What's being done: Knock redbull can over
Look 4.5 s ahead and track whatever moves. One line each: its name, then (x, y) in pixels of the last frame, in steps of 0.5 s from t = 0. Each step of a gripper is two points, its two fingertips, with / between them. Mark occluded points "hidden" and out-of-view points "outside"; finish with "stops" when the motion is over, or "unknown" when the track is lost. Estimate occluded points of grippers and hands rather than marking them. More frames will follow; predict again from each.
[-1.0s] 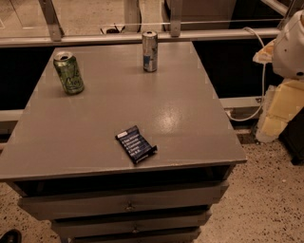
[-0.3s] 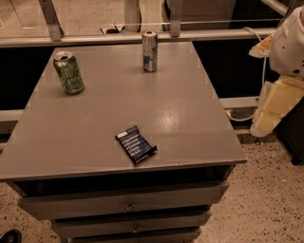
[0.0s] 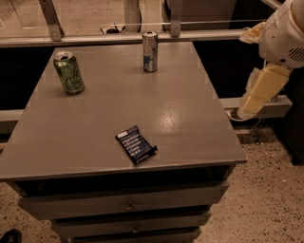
silver and blue Red Bull can: (150, 51) (150, 51) (150, 51) (150, 51) (150, 51) (150, 51) (151, 51) (145, 52) (117, 75) (114, 90)
robot gripper: (242, 115)/(240, 38) (223, 89)/(229, 17) (212, 76)/(222, 10) (187, 71)/(207, 18) (165, 66)/(191, 28) (150, 65)/(174, 32) (139, 66)/(155, 35) (133, 66)/(144, 35) (135, 70)/(141, 40) (146, 73)/(150, 41)

